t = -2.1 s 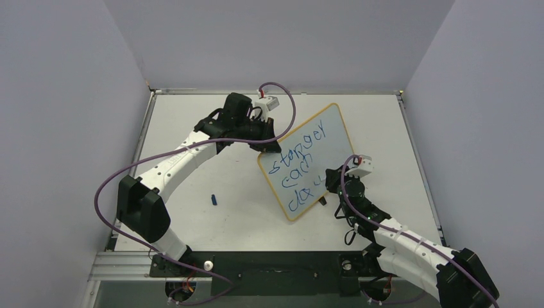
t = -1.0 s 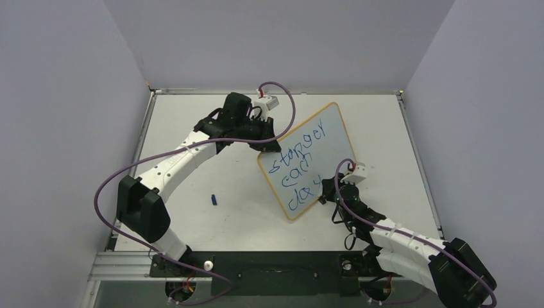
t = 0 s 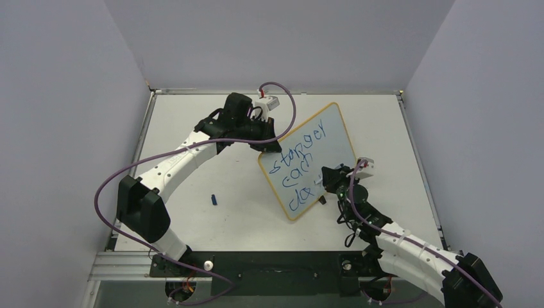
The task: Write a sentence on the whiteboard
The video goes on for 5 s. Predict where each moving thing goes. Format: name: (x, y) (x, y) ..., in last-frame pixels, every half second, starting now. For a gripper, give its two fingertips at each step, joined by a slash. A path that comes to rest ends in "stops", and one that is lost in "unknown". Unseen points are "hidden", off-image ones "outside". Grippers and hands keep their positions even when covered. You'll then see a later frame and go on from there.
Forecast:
white marker pen: (330, 174) (350, 178) (366, 178) (370, 181) (370, 181) (370, 181) (369, 181) stops
robot's left gripper: (279, 149)/(281, 149) (280, 148)/(281, 148) (284, 145)/(286, 146) (280, 147)/(283, 148) (270, 151)/(276, 153) (266, 152)/(276, 155) (262, 138)/(275, 141) (206, 149)/(221, 147) (200, 195)/(213, 191) (207, 201)/(217, 198) (210, 202)/(216, 200)
robot's right gripper: (324, 167)/(326, 168) (345, 171)/(348, 172) (362, 171)/(365, 172) (365, 173)/(368, 175) (366, 173)/(368, 175) (366, 173)/(368, 174) (366, 173)/(368, 174) (365, 168)/(368, 169) stops

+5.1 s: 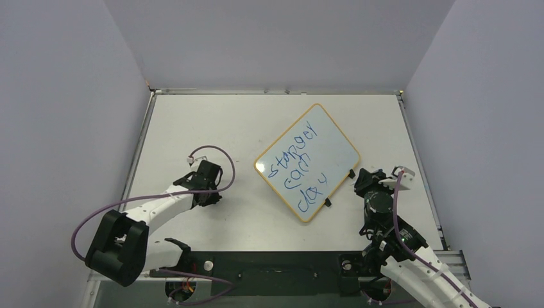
white marker pen: (368, 177) (358, 170) (348, 162) (330, 155) (306, 146) (297, 143) stops
blue marker cap: hidden hidden (235, 164) (245, 163) (266, 165) (274, 165) stops
robot's left gripper: (213, 200)/(215, 199) (219, 191)/(221, 191) (226, 167)/(227, 167) (242, 164)/(244, 165) (267, 168)/(268, 170) (272, 166)/(272, 167) stops
robot's right gripper: (363, 169)/(365, 171) (361, 169)/(364, 171) (346, 157)/(349, 158) (320, 147)/(322, 147) (294, 138)/(296, 138) (286, 136)/(288, 136) (283, 138)/(284, 138) (281, 139)/(283, 139) (287, 135)/(288, 135) (284, 135)/(286, 135) (283, 137)/(284, 137)

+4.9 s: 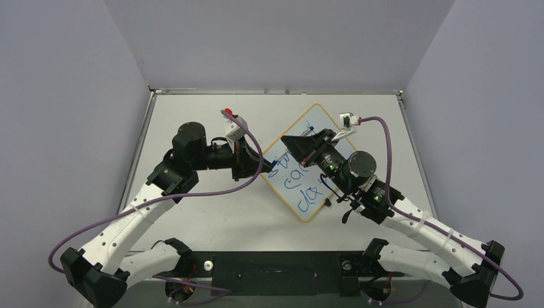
white marker pen: (294, 144) (290, 145) (282, 143) (278, 140) (282, 135) (272, 133) (244, 153) (242, 166) (249, 158) (251, 152) (249, 153)
blue marker cap: (273, 165) (272, 164) (270, 162) (269, 160) (272, 153) (261, 154) (240, 176) (241, 189) (247, 180) (247, 175) (244, 176)
robot's left gripper: (271, 165)/(271, 167) (271, 163)/(272, 165) (269, 161)/(270, 163) (269, 159)/(270, 161) (271, 151)/(272, 153) (267, 140)/(271, 143) (232, 151)/(241, 160) (233, 153)/(242, 162) (230, 169)/(238, 178) (244, 168)/(250, 173) (253, 165)/(255, 166)
robot's right gripper: (283, 137)/(285, 137) (275, 143)/(276, 142) (269, 142)/(271, 142) (266, 138)/(268, 138) (270, 132)/(272, 132) (261, 129)/(263, 130) (231, 150)/(234, 150) (231, 167)/(234, 166) (241, 154)/(243, 154) stops

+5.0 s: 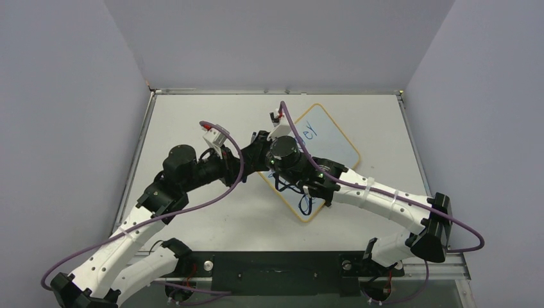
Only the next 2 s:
white marker pen: (250, 153) (236, 155) (219, 183) (222, 192) (234, 186)
blue marker cap: (245, 176) (235, 178) (222, 202) (233, 206) (245, 200)
robot's left gripper: (253, 165)/(255, 167) (240, 164)/(242, 165) (222, 193)/(224, 193) (220, 202)/(227, 200) (217, 189)/(227, 187)
robot's right gripper: (239, 153)/(242, 153) (247, 147)/(271, 147) (309, 146)/(335, 151) (320, 150)/(346, 155) (327, 149)/(354, 157)

